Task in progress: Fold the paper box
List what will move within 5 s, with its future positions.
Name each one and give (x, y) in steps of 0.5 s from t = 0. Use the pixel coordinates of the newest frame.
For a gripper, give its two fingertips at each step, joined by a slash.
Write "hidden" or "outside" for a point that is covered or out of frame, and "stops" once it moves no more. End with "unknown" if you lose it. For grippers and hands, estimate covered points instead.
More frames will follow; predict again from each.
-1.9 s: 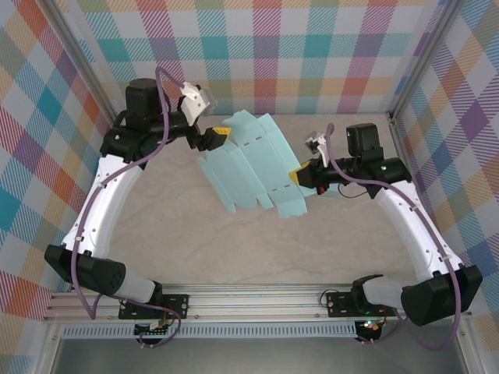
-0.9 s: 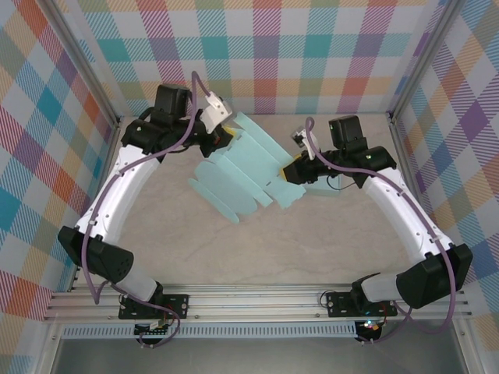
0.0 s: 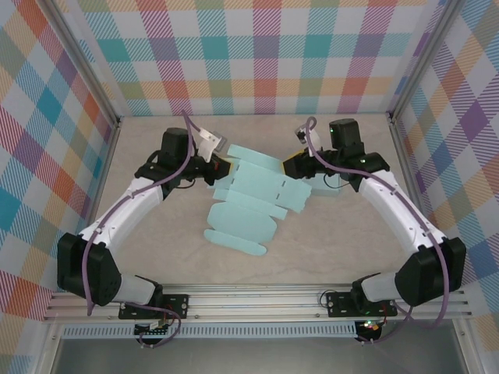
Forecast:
light blue unfolded paper box: (253, 197) (250, 190) (250, 193) (244, 196) (247, 203) (249, 209) (248, 211) stops
robot's left gripper: (231, 164)/(232, 164) (232, 161)/(233, 162) (234, 163)/(235, 164) (232, 162)/(232, 163) (215, 157)/(227, 167) (215, 143)/(225, 158) (230, 160)/(236, 173) (229, 169)/(231, 175) (229, 166)/(234, 177) (228, 169)/(231, 177) (230, 175)/(230, 175)
robot's right gripper: (281, 166)/(289, 160) (271, 158)/(280, 150) (268, 160)/(278, 149) (268, 166)/(270, 164) (263, 175)/(264, 174) (260, 178)/(260, 178) (258, 180)/(258, 179) stops

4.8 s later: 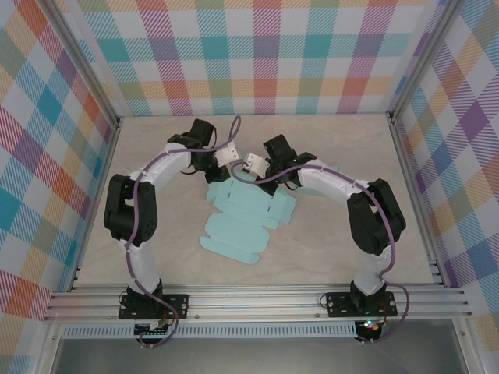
light blue unfolded paper box: (246, 216) (248, 211) (250, 207) (253, 206) (257, 208) (260, 208) (261, 207) (263, 206) (265, 207) (264, 209) (262, 211)
robot's left gripper: (228, 174)/(229, 176) (231, 174)/(232, 174) (231, 174)/(231, 175) (231, 173)/(231, 173) (231, 183)/(231, 183) (230, 181)/(231, 181) (232, 180)/(232, 180) (233, 180)/(233, 180) (233, 181)/(233, 182) (230, 171)/(238, 180) (233, 159)/(240, 171)
robot's right gripper: (256, 182)/(256, 181) (259, 183)/(263, 176) (288, 155)/(303, 151) (281, 167)/(295, 169) (278, 166)/(292, 169) (276, 171)/(287, 174) (270, 171)/(283, 177) (270, 167)/(280, 173) (275, 171)/(284, 174) (280, 176)/(280, 176) (278, 178)/(278, 177)

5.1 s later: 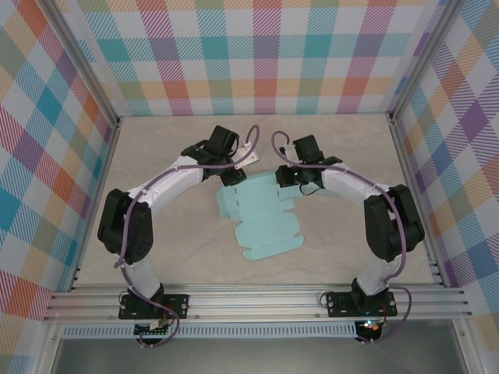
light blue unfolded paper box: (262, 211) (266, 212) (267, 212) (267, 210) (263, 209) (263, 209) (256, 204) (249, 195) (254, 202) (258, 209) (261, 215)
robot's left gripper: (235, 163)/(241, 175) (237, 165)/(242, 175) (240, 161)/(247, 172) (238, 178)/(244, 189) (245, 178)/(246, 179) (243, 179)/(243, 179) (235, 179)/(235, 180) (225, 177)/(225, 177) (229, 186)/(229, 186) (239, 191)/(239, 191) (240, 191)/(240, 191)
robot's right gripper: (278, 178)/(278, 177) (278, 177)/(278, 177) (277, 177)/(277, 177) (276, 175)/(276, 174) (274, 175)/(275, 175) (274, 173)/(281, 173) (294, 184)/(303, 186) (293, 188)/(301, 191) (286, 188)/(293, 191) (282, 194)/(290, 197) (280, 196)/(291, 199)

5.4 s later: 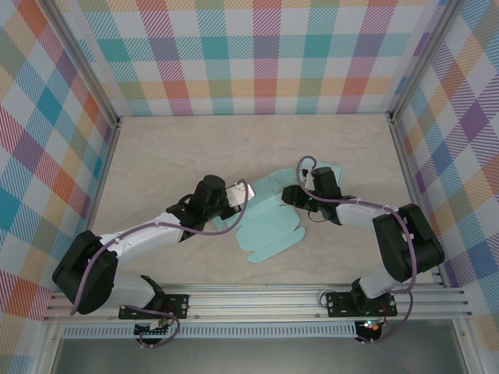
light blue unfolded paper box: (261, 215) (261, 221) (257, 224) (254, 223) (255, 228) (258, 223) (260, 222) (261, 221) (265, 221) stops
robot's left gripper: (239, 191)/(240, 191) (240, 194)/(240, 194) (241, 193)/(241, 194) (243, 193)/(243, 193) (246, 195)/(246, 195) (248, 190)/(248, 191) (246, 189)/(246, 190) (248, 188)/(248, 189) (257, 188)/(257, 189) stops
robot's right gripper: (283, 194)/(292, 197) (272, 198)/(276, 199) (268, 202)/(273, 203) (293, 185)/(299, 187) (307, 190)/(311, 192) (299, 194)/(303, 195) (289, 194)/(294, 195) (290, 192)/(296, 193) (302, 186)/(308, 188) (302, 185)/(308, 187) (296, 189)/(300, 191)

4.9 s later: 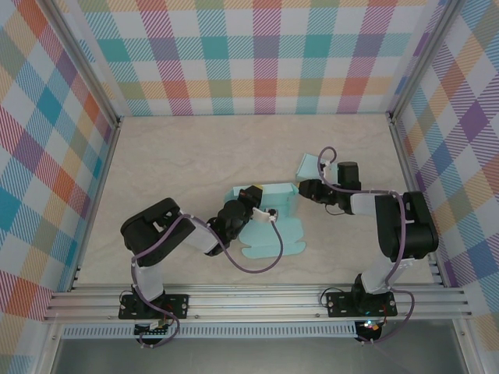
robot's left gripper: (261, 187)/(261, 188) (259, 189)/(259, 190) (259, 189)/(259, 190) (259, 189)/(259, 190) (259, 189)/(259, 190) (259, 189)/(258, 189) (259, 189)/(259, 189) (259, 190)/(259, 190) (260, 190)/(260, 198) (243, 168)/(258, 192) (176, 172)/(208, 173)
robot's right gripper: (296, 188)/(301, 190) (293, 197)/(298, 198) (290, 198)/(297, 199) (289, 204)/(297, 205) (285, 207)/(294, 207) (282, 205)/(292, 204) (284, 201)/(294, 199) (283, 196)/(292, 195) (285, 198)/(289, 197) (288, 197)/(290, 196) (291, 196)/(293, 195)

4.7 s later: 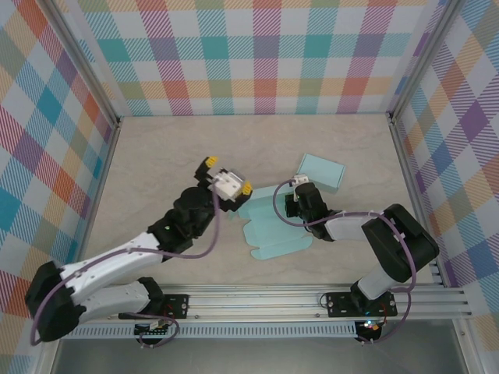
robot's left gripper: (218, 160)/(245, 181) (176, 182)/(206, 177) (204, 190)/(232, 187) (209, 207)/(234, 205) (210, 205)/(228, 200) (208, 201)/(232, 193) (216, 200)/(241, 196) (224, 201)/(250, 198) (205, 208)/(227, 201) (228, 230)/(249, 227) (241, 224)/(261, 223)

